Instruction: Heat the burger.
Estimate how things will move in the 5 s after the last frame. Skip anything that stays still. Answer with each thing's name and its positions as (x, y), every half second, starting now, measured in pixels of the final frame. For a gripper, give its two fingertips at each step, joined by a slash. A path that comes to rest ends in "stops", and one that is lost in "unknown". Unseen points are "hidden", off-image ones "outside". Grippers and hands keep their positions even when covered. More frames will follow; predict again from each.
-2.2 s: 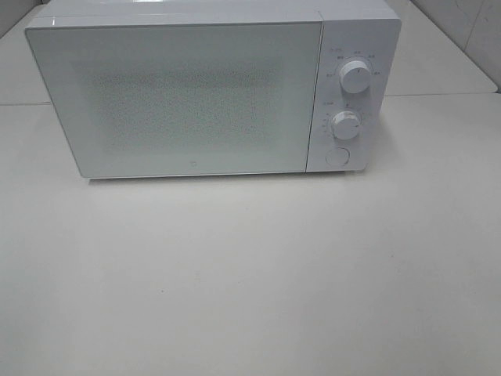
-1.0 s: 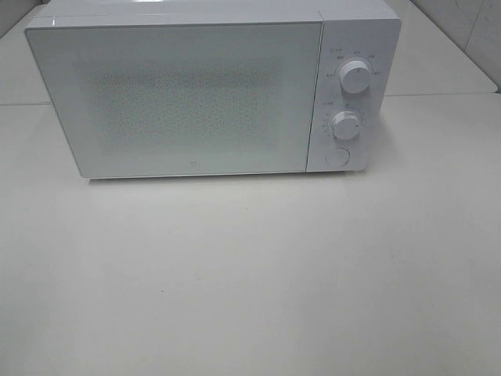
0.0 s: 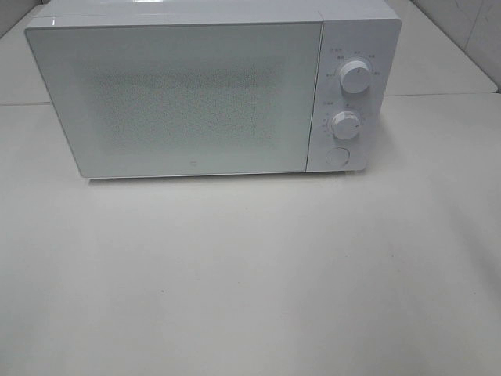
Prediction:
right gripper: outside outside (409, 96)/(433, 79) (354, 118)/(381, 110) (327, 134)/(363, 130) (320, 133)/(363, 130) (320, 131)/(363, 129) (322, 130)/(365, 128) (324, 128)/(366, 127) (324, 127)/(364, 126) (327, 126)/(362, 125)

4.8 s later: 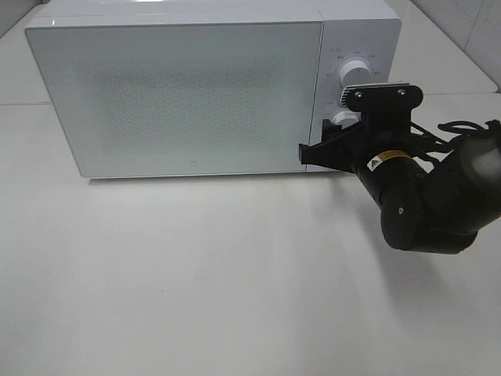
right gripper: (326, 125)/(363, 125) (330, 126)/(360, 125) (332, 124)/(359, 128) (338, 116)/(354, 136) (344, 112)/(346, 139) (343, 113)/(347, 143) (355, 100)/(360, 150) (328, 130)/(343, 144) (308, 163)/(331, 149) (314, 206)/(344, 200) (387, 195)/(437, 194)

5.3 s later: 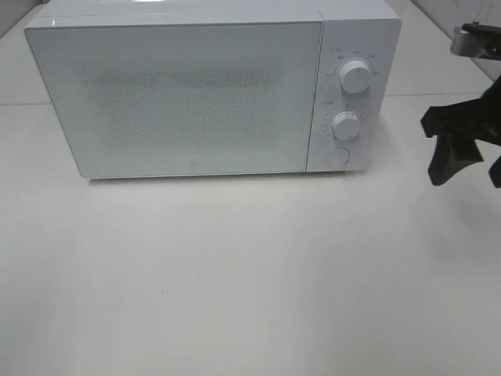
right gripper: (436, 182)/(497, 184) outside outside outside outside outside outside outside outside (474, 139)/(475, 130) (422, 138)/(423, 130)

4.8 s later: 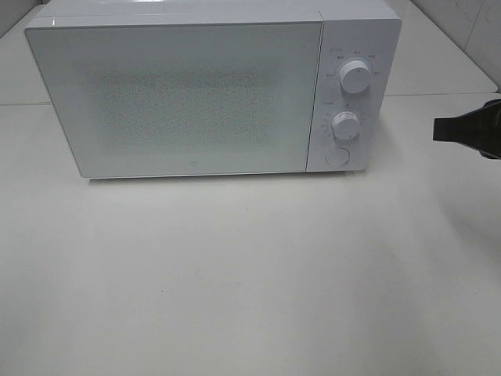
right gripper: (434, 134)/(436, 125) (397, 146)/(398, 139) (350, 170)/(352, 163) (320, 163)/(323, 157) (336, 162)/(338, 157) (343, 154)/(345, 150) (333, 153)/(336, 149) (327, 159)/(330, 155) stops

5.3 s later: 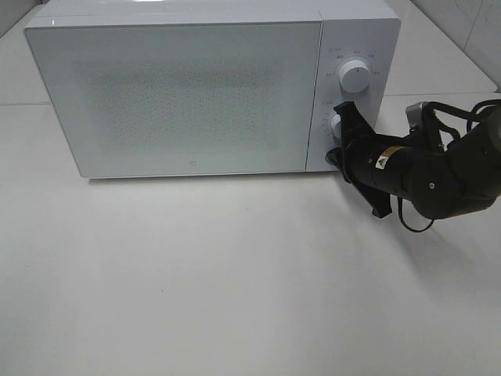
white microwave door: (182, 99) (182, 99) (167, 127) (129, 169) (113, 176) stops
right gripper: (327, 158)/(330, 154) (326, 158)/(329, 154) (333, 156)/(335, 151) (347, 145)/(349, 140) (325, 126)/(327, 112) (338, 160)/(346, 137) (364, 186)/(372, 165) (374, 197)/(369, 178) (356, 215)/(347, 182) (339, 208)/(344, 174) (332, 185)/(341, 153)

